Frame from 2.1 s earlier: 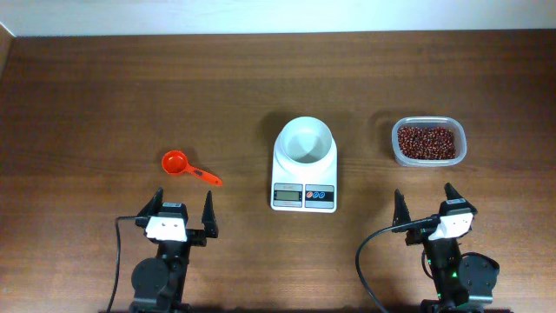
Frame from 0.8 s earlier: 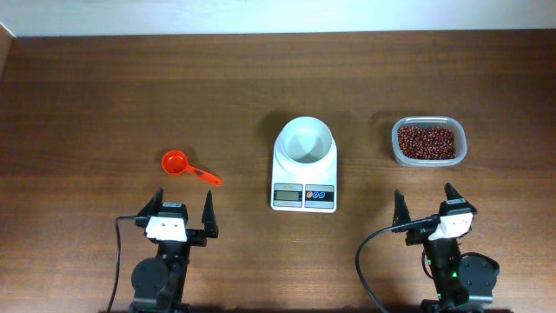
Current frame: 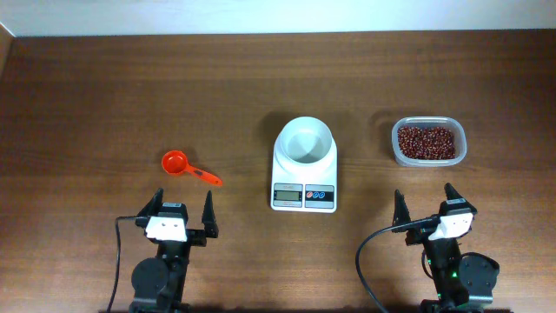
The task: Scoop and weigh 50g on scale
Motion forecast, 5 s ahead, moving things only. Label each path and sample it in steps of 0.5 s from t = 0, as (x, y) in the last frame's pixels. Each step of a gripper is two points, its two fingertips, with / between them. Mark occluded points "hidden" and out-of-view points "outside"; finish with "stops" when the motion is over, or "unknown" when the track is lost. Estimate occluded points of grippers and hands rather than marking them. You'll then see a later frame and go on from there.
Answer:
robot's left gripper: (162, 189)/(209, 192) (162, 189)/(209, 192) (162, 189)/(209, 192) (162, 189)/(209, 192) (162, 189)/(209, 192) (171, 192)/(216, 198) (160, 198)/(208, 203) (139, 203)/(192, 203) (140, 197)/(192, 197) (137, 196)/(190, 195) (140, 187)/(193, 187)

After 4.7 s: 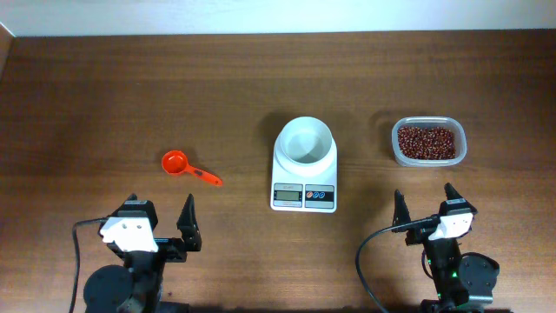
orange measuring scoop: (188, 168) (188, 168) (188, 168) (188, 168) (188, 168) (188, 166) (188, 163) (188, 159) (189, 156) (195, 159) (198, 175)
robot's left gripper: (137, 196)/(190, 195) (142, 168)/(195, 167) (157, 155)/(205, 154) (133, 186)/(178, 164) (106, 194)/(141, 159) (135, 188)/(158, 162) (153, 176)/(168, 156) (164, 170)/(170, 162) (171, 162)/(171, 162) (180, 165)/(180, 165) (174, 183)/(174, 183)

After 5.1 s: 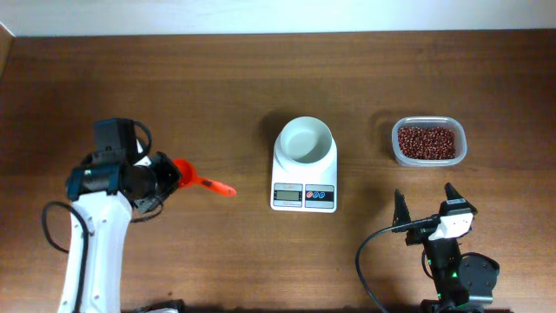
orange measuring scoop: (198, 178) (231, 180) (258, 183) (277, 189) (301, 200) (297, 199) (293, 199) (291, 198) (291, 198) (288, 197) (283, 194)
robot's left gripper: (176, 183)/(176, 183) (214, 177)/(214, 177) (239, 173)/(239, 173) (256, 176)/(256, 176) (277, 184)/(277, 184) (270, 184)/(270, 184) (262, 191)/(262, 191) (260, 193)/(260, 193) (260, 193)/(260, 193) (258, 192)/(258, 192) (254, 193)/(254, 193)

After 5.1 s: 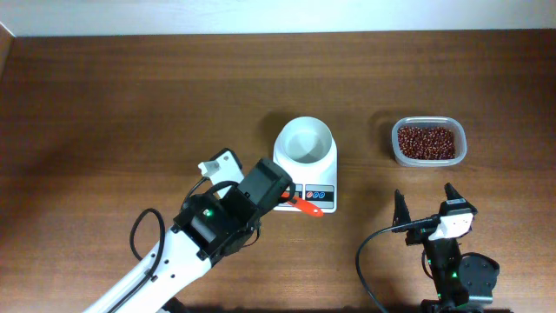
orange measuring scoop: (282, 194) (273, 188) (273, 188) (273, 188) (273, 188) (274, 189) (272, 196) (271, 193) (275, 195) (281, 199) (286, 203)
robot's left gripper: (253, 192)/(253, 192) (244, 187)/(244, 187) (244, 187)/(244, 187) (244, 187)/(244, 187) (244, 187)/(244, 187) (245, 190)/(245, 190) (245, 212)/(245, 212) (240, 200)/(240, 200) (248, 206)/(248, 206) (252, 208)/(252, 208) (261, 210)/(261, 210)
robot's right gripper: (399, 191)/(445, 185) (400, 188)/(436, 188) (386, 196)/(380, 208) (387, 196)/(377, 205) (378, 163)/(377, 180) (339, 179)/(346, 192) (308, 192)/(320, 192) (298, 197)/(309, 197) (285, 204)/(293, 202) stops

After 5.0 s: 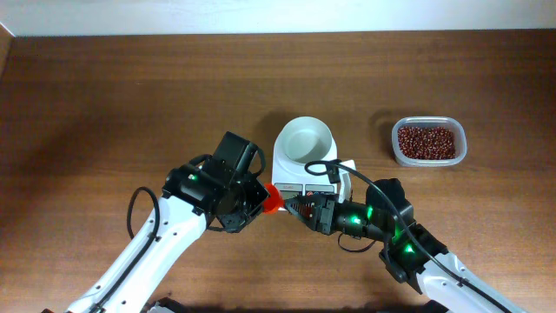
orange measuring scoop: (286, 203) (286, 203) (285, 203) (290, 213) (294, 224) (303, 232) (327, 233) (335, 224) (341, 204) (346, 186) (352, 183)
robot's left gripper: (261, 210)/(261, 210) (260, 209)/(260, 209) (254, 214)/(265, 204) (241, 224)/(275, 194) (230, 218)/(264, 189) (226, 217)/(260, 187) (226, 217)/(260, 187) (226, 215)/(260, 186) (226, 216)/(260, 186) (225, 217)/(260, 187) (248, 198)/(248, 198)
robot's right gripper: (287, 203)/(291, 202) (288, 203)/(290, 203) (288, 204)/(289, 204) (291, 206)/(291, 206) (299, 218)/(300, 218) (302, 234)/(302, 234) (328, 232)/(328, 232) (340, 225)/(340, 225) (340, 204)/(340, 204) (356, 187)/(356, 187) (369, 183)/(369, 183)

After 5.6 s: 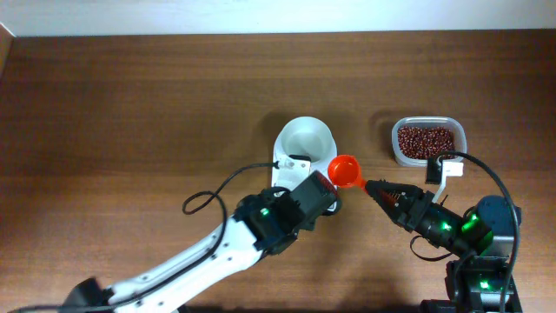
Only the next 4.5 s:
orange measuring scoop: (359, 181) (360, 182) (368, 178) (384, 172) (401, 169) stops
robot's left gripper: (292, 198)/(292, 198) (294, 194)/(294, 194) (310, 191)/(310, 191) (321, 187)/(321, 187) (313, 194)/(313, 194) stops
robot's right gripper: (368, 184)/(368, 184) (368, 185)/(368, 185) (369, 185)/(369, 185) (408, 173)/(408, 173) stops

